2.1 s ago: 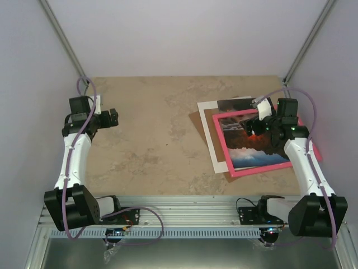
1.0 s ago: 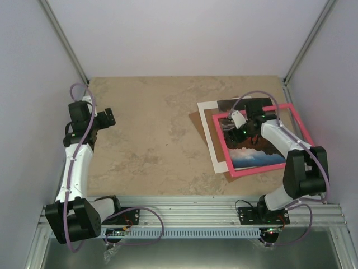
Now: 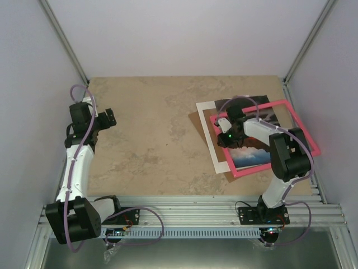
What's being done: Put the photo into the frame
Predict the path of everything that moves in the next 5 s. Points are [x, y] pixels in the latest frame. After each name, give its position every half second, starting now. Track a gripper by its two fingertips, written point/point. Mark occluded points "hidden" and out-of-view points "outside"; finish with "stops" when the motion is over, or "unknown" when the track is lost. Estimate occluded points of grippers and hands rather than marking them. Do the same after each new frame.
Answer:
pink picture frame: [262, 136] [267, 130] [262, 66] [235, 45] [206, 46] [180, 53] [171, 55] [174, 57] [163, 83] [157, 109] [150, 133]
sunset photo: [252, 129] [251, 129] [231, 115] [227, 112] stops
clear plastic sheet: [246, 130] [246, 130] [239, 121] stops
robot's left gripper: [91, 117]/[112, 112] [94, 115]/[115, 111] [99, 97]/[120, 98] [109, 71]/[125, 78] [149, 82]/[155, 95] [175, 92]/[177, 107] [176, 89]/[182, 99] [179, 96]/[180, 98] [169, 116]/[171, 119] [150, 147]/[151, 150] [141, 167]/[141, 171]
robot's right gripper: [219, 144]/[224, 141] [225, 135]/[231, 132] [234, 103]/[239, 98] [218, 87]/[221, 80] [196, 76]/[196, 71] [180, 78]/[179, 74] [175, 80]/[174, 76] [178, 80]/[177, 76] [206, 89]/[208, 78] [219, 95]/[228, 85] [227, 98]/[238, 89]

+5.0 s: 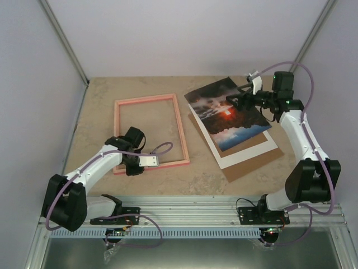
sunset photo: [227, 112] [227, 112] [227, 112] [227, 112] [227, 112] [227, 112] [229, 112] [235, 111] [241, 109] [237, 112] [237, 114]
clear plastic sheet: [238, 119] [238, 119] [238, 119] [238, 119] [238, 119] [238, 119] [240, 118] [248, 114] [263, 104] [273, 86] [260, 70]
robot's left gripper: [141, 167]/[141, 170] [139, 170]/[139, 179] [156, 132]/[161, 149] [192, 116]/[200, 126] [205, 119]/[214, 128] [205, 122]/[213, 130] [206, 122]/[213, 130] [206, 123]/[213, 130] [203, 124]/[211, 133] [201, 118]/[211, 129] [188, 83]/[200, 104]
robot's right gripper: [227, 98]/[238, 89] [230, 102]/[241, 94] [254, 106]/[266, 104] [277, 112]/[285, 116] [274, 115]/[280, 120] [269, 111]/[274, 116] [268, 115]/[269, 117] [285, 98]/[286, 98] [296, 88]/[297, 88] [318, 64]/[319, 64] [293, 60]/[294, 59]

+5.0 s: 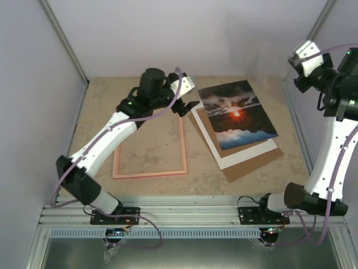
clear plastic sheet: [259, 68] [224, 99] [209, 106] [206, 108] [205, 107] [206, 101] [200, 108] [181, 127] [175, 133] [171, 134] [167, 135]
robot's left gripper: [186, 81]/[199, 102] [186, 68]/[196, 94] [192, 86]/[198, 104] [190, 84]/[197, 101] [196, 97]/[197, 100] [188, 99]/[188, 99] [171, 107]/[171, 107] [151, 123]/[151, 123] [144, 127]/[145, 127] [141, 128]/[141, 128] [139, 128]/[139, 128]
robot's right gripper: [291, 60]/[291, 59] [249, 72]/[249, 71] [234, 80]/[235, 79] [233, 81]/[234, 80] [230, 83]/[230, 82] [226, 85]/[242, 56] [242, 69]/[265, 48] [223, 104]/[236, 92] [215, 116]/[223, 110] [212, 118]/[220, 112] [212, 119]/[219, 113]

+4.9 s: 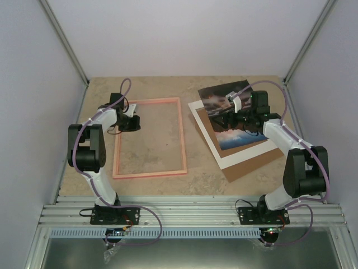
clear plastic sheet: [168, 134] [160, 136] [156, 136] [155, 136] [154, 136] stops
robot's left gripper: [139, 128]/[139, 128] [134, 128]/[134, 128] [131, 128]/[131, 128] [130, 128]/[130, 128] [128, 128]/[128, 128] stops

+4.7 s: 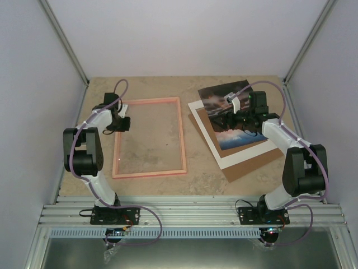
robot's left gripper: [125, 128]/[125, 128] [121, 128]/[130, 128] [110, 120]/[129, 122] [107, 121]/[123, 122] [106, 122]/[120, 123] [106, 121]/[120, 122] [103, 115]/[119, 118] [106, 120]/[122, 122] [107, 119]/[122, 122] [104, 124]/[121, 127] [106, 148]/[123, 151]

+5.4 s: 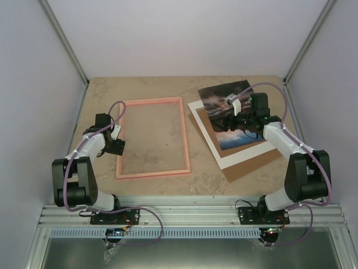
robot's left gripper: [104, 147]/[121, 150] [104, 150]/[121, 154] [104, 149]/[120, 153] [104, 159]/[120, 163] [104, 156]/[121, 161] [111, 121]/[128, 127] [172, 109]/[184, 113] [184, 103]/[194, 98] [188, 109]/[195, 104] [188, 111]/[194, 106] [193, 109]/[196, 106]
robot's right gripper: [212, 121]/[220, 115] [212, 121]/[220, 115] [212, 121]/[220, 115] [212, 121]/[220, 114] [212, 121]/[220, 114] [226, 120]/[235, 113] [249, 117]/[260, 112] [248, 119]/[258, 116] stops

